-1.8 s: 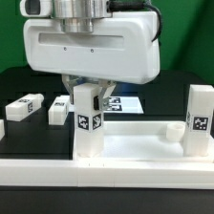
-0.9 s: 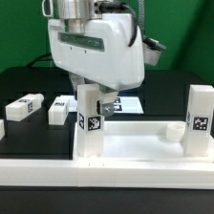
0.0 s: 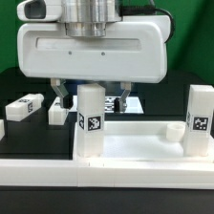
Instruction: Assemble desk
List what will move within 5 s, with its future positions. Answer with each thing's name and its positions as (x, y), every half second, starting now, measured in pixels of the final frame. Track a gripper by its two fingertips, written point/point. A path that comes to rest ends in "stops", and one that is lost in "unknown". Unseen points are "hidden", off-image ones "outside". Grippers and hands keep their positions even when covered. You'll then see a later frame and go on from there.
white desk top: (143, 144) (143, 144) (143, 144) (144, 145) (140, 144) (139, 143) stops
white tagged desk leg: (91, 121) (91, 121) (91, 121) (90, 121) (87, 118) (85, 117) stops
white tagged desk leg: (199, 121) (199, 121) (199, 121) (200, 122) (197, 123) (195, 122) stops
gripper: (71, 108)/(114, 111) (68, 109)/(114, 108) (78, 109)/(101, 108) (78, 109)/(99, 109) (77, 106)/(96, 109) (75, 105)/(94, 109) (79, 89)/(115, 96) (93, 85)/(128, 92) (103, 84)/(133, 93) (111, 87)/(138, 96) (125, 88)/(140, 100)

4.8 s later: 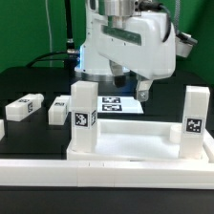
white desk top: (138, 143) (138, 143) (138, 143) (138, 143) (138, 143) (139, 143) (142, 143) (137, 141) (130, 139) (124, 138) (126, 136)
white tagged desk leg: (85, 117) (85, 117) (85, 117) (85, 117) (85, 117) (85, 117) (89, 119) (99, 119) (110, 120) (125, 120) (149, 118)
white tagged desk leg: (194, 122) (194, 122) (194, 122) (194, 122) (194, 122) (195, 122) (198, 120) (193, 114) (185, 107) (176, 101) (166, 96)
gripper: (118, 87)/(139, 98) (128, 89)/(139, 101) (126, 103)/(136, 118) (127, 107)/(137, 122) (124, 119)/(133, 136) (121, 124)/(125, 131) (120, 126)/(122, 129) (112, 125)/(114, 128) (100, 126)/(102, 128) (88, 124)/(92, 126) (88, 125)/(92, 126)

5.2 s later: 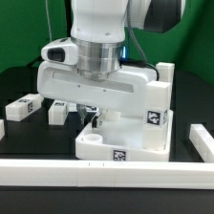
white desk top: (127, 136) (142, 137) (136, 133) (128, 131) (113, 130) (109, 131) (115, 134) (132, 141) (139, 142) (137, 142) (137, 142)
white tagged desk leg: (156, 116) (181, 116) (181, 108) (179, 103) (164, 99) (157, 97) (159, 99) (176, 105) (182, 106) stops
white tagged desk leg: (163, 94) (159, 94) (138, 90) (122, 89) hidden (78, 91) (76, 93) (86, 101) (92, 102) stops
white tagged desk leg: (59, 110) (59, 110) (59, 110) (59, 110) (58, 109) (57, 109) (53, 109) stops
gripper: (89, 125)/(93, 126) (98, 131)/(102, 131) (96, 131)/(99, 131) (100, 135)/(103, 135) (95, 135)/(98, 134) (109, 141)/(109, 140) (120, 144)/(120, 143) (141, 160)/(141, 158) (148, 160)/(147, 157) (139, 140)/(138, 129) (108, 118)/(113, 104)

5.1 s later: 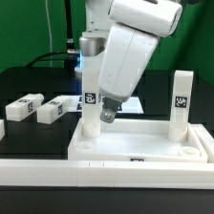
gripper: (108, 118)/(114, 105) (74, 115)/(94, 105) (69, 112)/(100, 108) (26, 106)/(68, 108) (17, 103)/(60, 108) outside/(33, 111) outside/(31, 110) outside/(28, 109) (0, 107)/(31, 110) (15, 107)/(43, 110) (21, 104)/(48, 106)

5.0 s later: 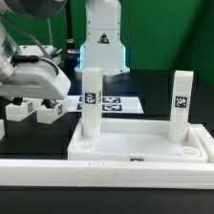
white tagged desk leg: (53, 109) (53, 109) (53, 109) (53, 109) (57, 110) (49, 105) (44, 98) (40, 91) (36, 91) (37, 100) (49, 101)
gripper: (21, 104)/(48, 106) (26, 104)/(53, 106) (30, 109)/(56, 111) (34, 113)/(60, 116) (43, 116)/(56, 117) (36, 112)/(48, 112) (24, 101)/(37, 101) (18, 95)/(33, 95) (12, 89)/(28, 90) (20, 82)/(39, 83) (29, 81)/(49, 83)

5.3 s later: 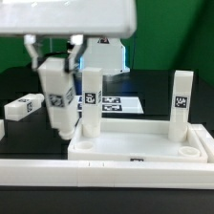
white tagged desk leg: (59, 97) (94, 90) (131, 87) (164, 91) (189, 93) (196, 99) (195, 105) (194, 111) (193, 118) stops
gripper: (48, 69)/(69, 70) (100, 58)/(122, 57) (135, 60)/(157, 60) (152, 60)/(176, 60) (179, 61)/(202, 60) (187, 66)/(209, 65) (187, 76)/(208, 75) (185, 81)/(207, 80) (186, 89)/(207, 88) (185, 89)/(210, 89) (175, 78)/outside

